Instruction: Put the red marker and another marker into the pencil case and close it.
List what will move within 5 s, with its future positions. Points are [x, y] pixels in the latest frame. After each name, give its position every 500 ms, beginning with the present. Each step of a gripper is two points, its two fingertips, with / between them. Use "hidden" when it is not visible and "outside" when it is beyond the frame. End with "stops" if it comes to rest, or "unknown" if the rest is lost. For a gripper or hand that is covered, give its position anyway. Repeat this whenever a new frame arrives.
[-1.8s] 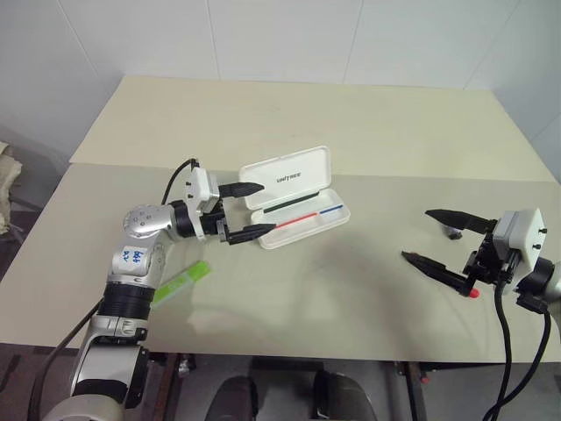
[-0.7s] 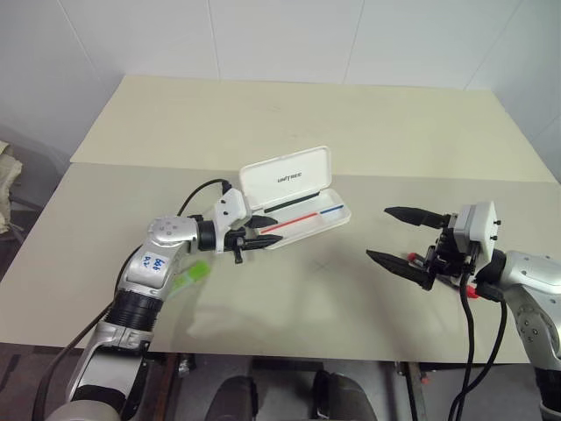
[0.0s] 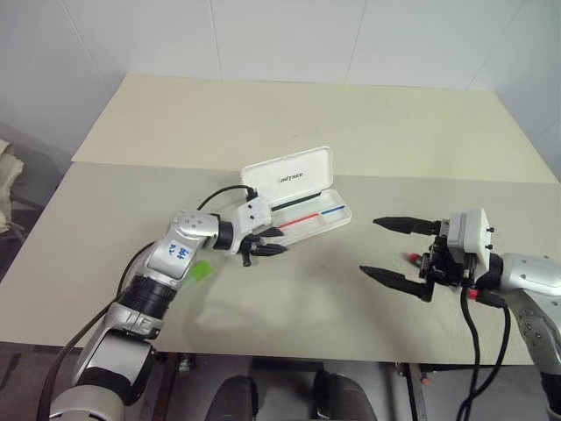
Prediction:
white pencil case: [294, 198] [294, 198] [302, 196] [331, 227] [334, 234] stops
red and black marker: [443, 275] [443, 275] [447, 277] [447, 277] [447, 277] [447, 277] [447, 277] [444, 278] [435, 279] [396, 242] [326, 248]
left gripper: [284, 233]/[288, 249] [284, 239]/[287, 247] [288, 235]/[290, 243] [300, 264]/[302, 272] [305, 266]/[303, 286] [301, 253]/[298, 290] [280, 229]/[277, 271] [265, 215]/[263, 259] [257, 205]/[255, 250] [250, 210]/[249, 255] [247, 215]/[250, 256]
right gripper: [373, 221]/[359, 267] [383, 219]/[371, 267] [386, 203]/[373, 253] [380, 206]/[368, 255] [381, 207]/[368, 256] [396, 217]/[381, 263] [432, 243]/[416, 279] [443, 254]/[430, 280] [427, 263]/[421, 277] [386, 230]/[383, 241] [316, 239]/[314, 249]

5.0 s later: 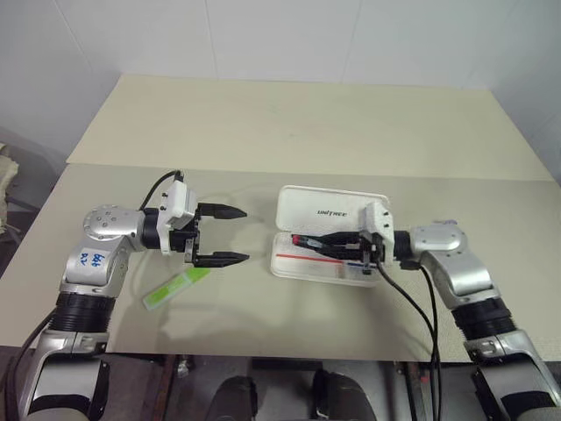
green highlighter: [178, 284] [178, 284] [178, 284] [178, 284] [178, 284] [204, 271] [230, 257] [265, 249] [300, 259] [313, 265] [313, 266]
left gripper: [247, 215]/[250, 256] [248, 218]/[252, 261] [217, 226]/[229, 263] [171, 268]/[195, 296] [149, 270]/[177, 294] [184, 259]/[202, 280] [219, 248]/[228, 267] [260, 240]/[261, 258] [295, 250]/[296, 267] [308, 255]/[307, 273] [299, 233]/[299, 261]
right gripper: [316, 239]/[314, 249] [313, 230]/[311, 263] [338, 222]/[335, 265] [400, 210]/[386, 247] [397, 222]/[394, 268] [397, 229]/[394, 274] [398, 237]/[394, 281] [400, 244]/[394, 289] [406, 244]/[395, 290] [405, 243]/[392, 289] [431, 237]/[414, 269]

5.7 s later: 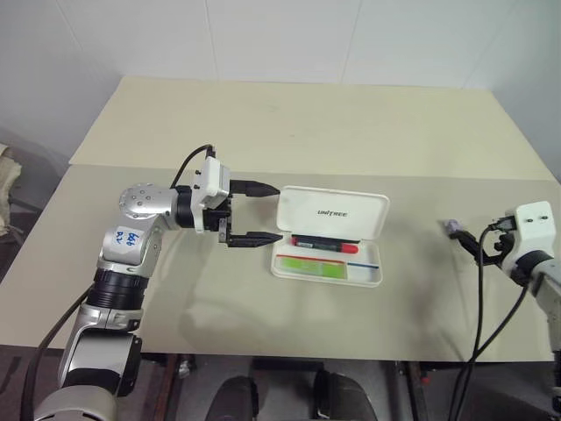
small purple eraser: [452, 229] [452, 229] [445, 228] [421, 232] [392, 236] [356, 261] [360, 268] [364, 272] stops
left gripper: [280, 192]/[283, 237] [275, 193]/[280, 238] [275, 190]/[280, 236] [272, 197]/[278, 242] [269, 205]/[274, 249] [274, 211]/[279, 256] [275, 211]/[279, 256] [275, 211]/[279, 256] [266, 213]/[269, 250] [252, 209]/[254, 225] [261, 193]/[262, 197]
right gripper: [478, 226]/[453, 232] [456, 217]/[425, 219] [450, 219]/[434, 232] [420, 223]/[409, 234] [383, 228]/[377, 236] [345, 253]/[340, 261] [347, 258]/[343, 271] [343, 240]/[337, 277] [384, 233]/[374, 275] [421, 226]/[408, 269] [420, 222]/[406, 266]

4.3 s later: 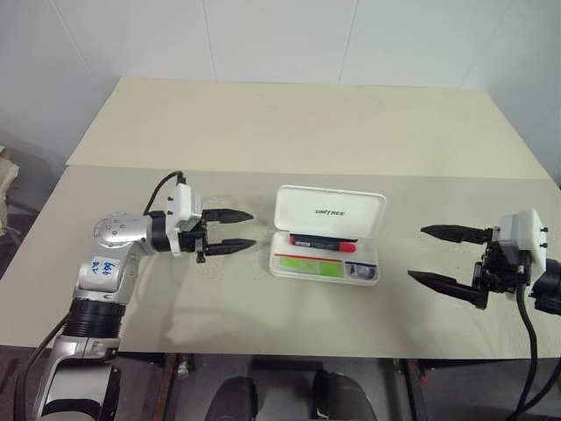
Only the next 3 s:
white pencil case: [330, 236] [330, 236] [330, 236] [332, 252] [332, 258] stops
left gripper: [254, 217]/[256, 241] [250, 198]/[251, 202] [278, 186]/[279, 189] [294, 212]/[295, 216] [308, 237]/[308, 240] [316, 254]/[316, 256] [315, 257]/[315, 260]
right gripper: [420, 230]/[408, 272] [422, 221]/[409, 265] [415, 223]/[401, 268] [411, 223]/[396, 268] [407, 225]/[389, 269] [404, 225]/[383, 269] [401, 223]/[380, 267]

